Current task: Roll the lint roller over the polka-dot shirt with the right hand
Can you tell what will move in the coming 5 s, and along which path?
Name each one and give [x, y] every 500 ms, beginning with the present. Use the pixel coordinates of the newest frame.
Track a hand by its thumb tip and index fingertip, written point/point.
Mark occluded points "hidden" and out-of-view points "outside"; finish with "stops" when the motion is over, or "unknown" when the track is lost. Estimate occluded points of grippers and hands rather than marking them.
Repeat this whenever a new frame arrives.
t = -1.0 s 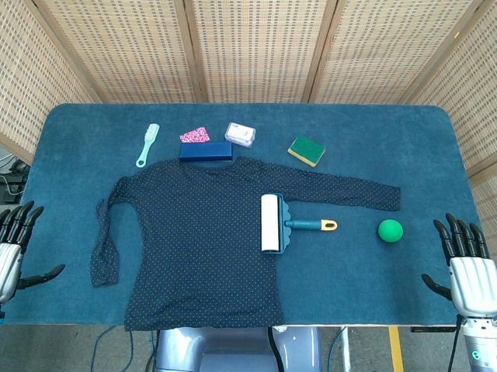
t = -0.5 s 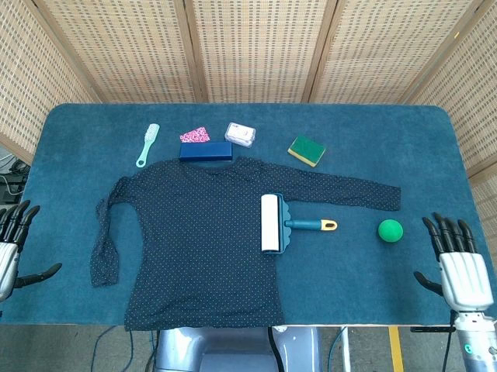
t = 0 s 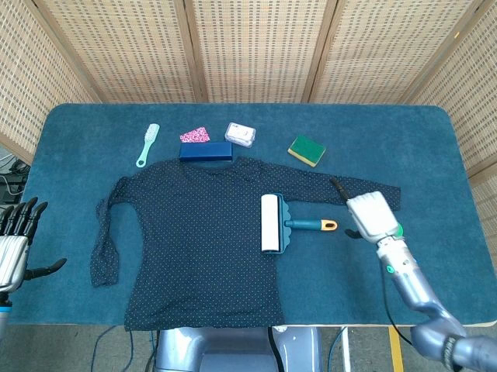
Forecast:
teal lint roller with white roll: [287, 224] [287, 224] [287, 224] [287, 224] [282, 221] [273, 215] [265, 212] [240, 225] [216, 236] [248, 223] [260, 220]
left robot hand: [66, 260]/[47, 203] [65, 258]/[45, 202] [64, 258]/[43, 201] [62, 257]/[41, 200] [62, 256]/[40, 200] [61, 255]/[40, 199] stops
right robot hand: [345, 231]/[331, 178] [321, 234]/[310, 200] [311, 235]/[302, 206] [308, 235]/[299, 209] [303, 230]/[295, 207] [299, 218]/[290, 200] [296, 204]/[289, 192] [267, 213]/[259, 202] [245, 219]/[237, 208] [274, 208]/[266, 197] [284, 204]/[276, 194]

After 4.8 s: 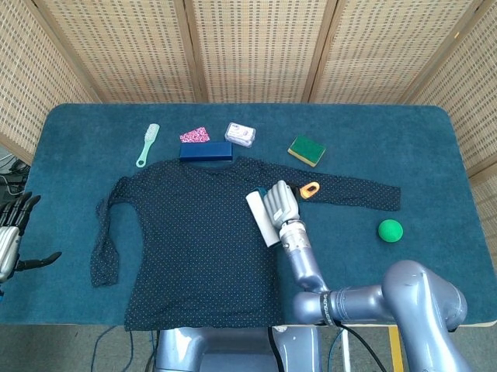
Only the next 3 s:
teal lint roller with white roll: [273, 212] [240, 231] [224, 240] [247, 226] [274, 212] [272, 217] [272, 217]
left robot hand: [61, 253]/[40, 195] [61, 252]/[40, 195] [61, 252]/[39, 195] [62, 253]/[42, 196] [65, 254]/[47, 198] [64, 254]/[45, 198] [71, 260]/[53, 202]
right robot hand: [298, 197]/[290, 187] [263, 215]/[254, 205] [246, 225]/[235, 214] [271, 217]/[260, 201] [300, 206]/[289, 187] [311, 212]/[276, 180] [349, 219]/[338, 167]

